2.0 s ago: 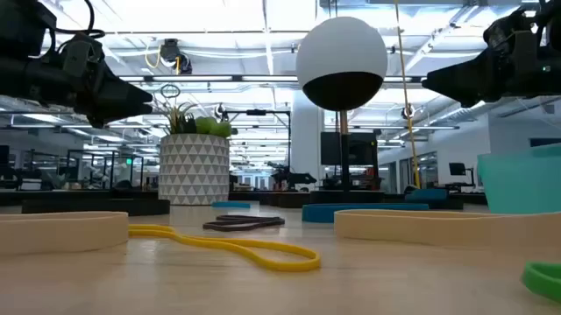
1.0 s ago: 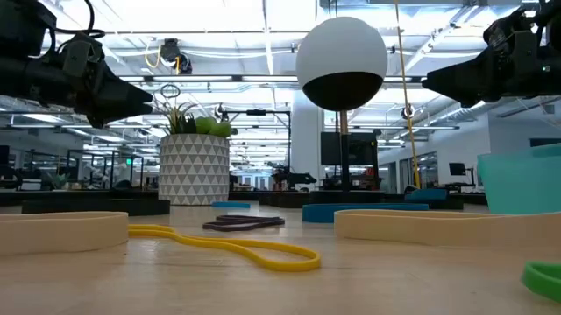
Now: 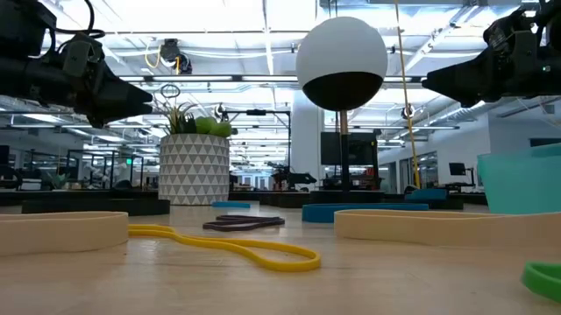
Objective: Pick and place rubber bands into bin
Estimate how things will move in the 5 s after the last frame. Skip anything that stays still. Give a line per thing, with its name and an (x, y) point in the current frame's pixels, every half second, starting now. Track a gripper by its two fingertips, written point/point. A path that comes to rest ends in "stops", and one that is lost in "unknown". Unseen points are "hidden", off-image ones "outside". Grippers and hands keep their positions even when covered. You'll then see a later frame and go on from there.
robot's right gripper: (429, 86)/(425, 92) (429, 86)/(425, 92) (429, 86)/(425, 92) (429, 86)/(425, 92) (429, 86)/(425, 91) (429, 88)/(425, 88) (429, 83)/(425, 94) (429, 83)/(425, 94) (427, 107)/(424, 113) (418, 130)/(419, 133) (424, 158)/(423, 158)

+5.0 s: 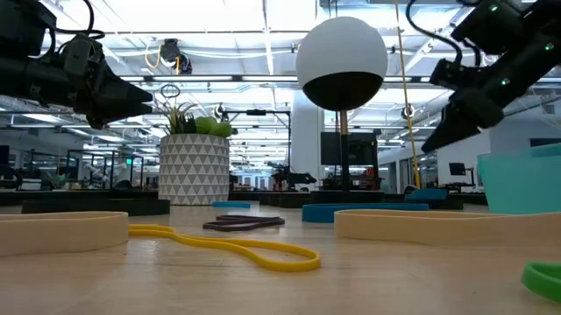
blue rubber band: (426, 194) (426, 194) (426, 194) (425, 193) (428, 179) (432, 128) (437, 76) hidden (535, 116) (522, 171) (528, 182)
robot's right gripper: (424, 158)/(423, 158) (430, 188)/(429, 185) (432, 201)/(431, 197) (429, 200)/(429, 200) (420, 178)/(420, 178) (403, 109)/(403, 109) (417, 14)/(417, 15) outside outside outside outside

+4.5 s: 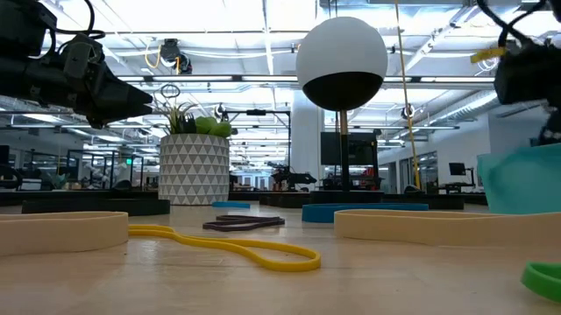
blue rubber band: (522, 171) (528, 182) (533, 193) (535, 201) stops
teal plastic bin: (526, 181) (520, 181) (515, 182) (513, 182) stops
robot's right gripper: outside outside outside outside outside/(559, 147) (489, 27)/(462, 55) (431, 90)/(419, 102) (405, 139)/(399, 142) (395, 188)/(390, 187) (392, 200)/(390, 198) (390, 199)/(391, 198)

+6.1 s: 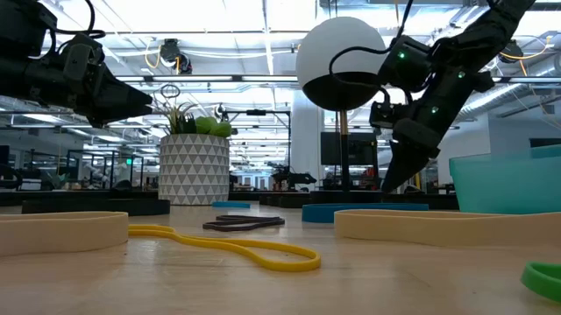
black rubber band: (419, 200) (411, 188) (403, 176) (396, 117) (482, 77) (520, 113) (518, 170) (527, 188) (534, 186) (536, 187) (538, 190)
robot's right gripper: (380, 200)/(383, 200) (386, 217)/(388, 216) (374, 181)/(374, 181) (379, 70)/(379, 70) outside (530, 76)/(530, 76) outside outside outside outside outside

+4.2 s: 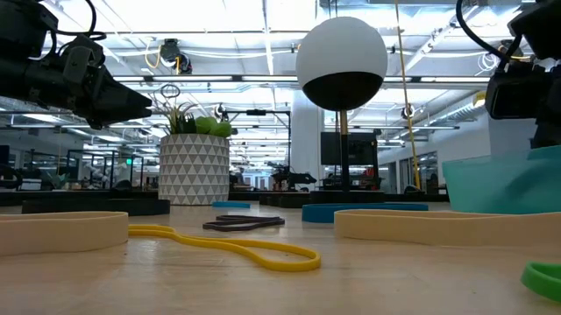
black rubber band: (535, 186) (538, 188) (538, 193) (538, 198) (537, 203) stops
robot's left gripper: (153, 113)/(153, 104) (153, 113)/(153, 104) (153, 113)/(153, 104) (153, 113)/(153, 104) (153, 113)/(152, 103) (157, 68)/(148, 50) (203, 51)/(197, 37) (273, 76)/(271, 67) (308, 108)/(309, 102) (334, 170)/(340, 167) (326, 197)/(335, 198)
robot's right gripper: outside outside outside/(553, 157) (490, 68)/(472, 86) (450, 105)/(445, 110) (448, 112)/(444, 115) (443, 115)/(440, 118) (443, 115)/(440, 118) (441, 120)/(438, 123) (433, 129)/(430, 131) (432, 127)/(429, 129)

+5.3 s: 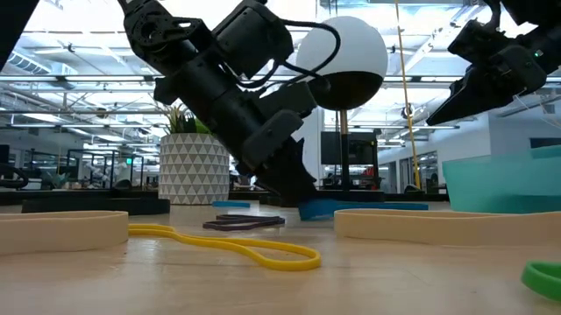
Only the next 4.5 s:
wide blue rubber band: (363, 210) (356, 208) (363, 192) (399, 129) (398, 142) (399, 141) (403, 134) (413, 106) (456, 101) (509, 119)
robot's left gripper: (314, 209)/(323, 211) (317, 211)/(318, 211) (350, 172)/(350, 172) (395, 93)/(396, 93) (393, 96)/(394, 96) (393, 96)/(394, 96) (391, 98)/(393, 97) (370, 120)/(378, 119) (357, 133)/(368, 133) (348, 142)/(356, 145)
robot's right gripper: (430, 125)/(427, 127) (428, 121)/(425, 123) (416, 94)/(414, 100) (415, 86)/(407, 93) (410, 110)/(401, 114) (400, 108)/(398, 109) (398, 107)/(398, 107) (401, 85)/(401, 85) (432, 77)/(431, 77) (526, 132)/(526, 132)

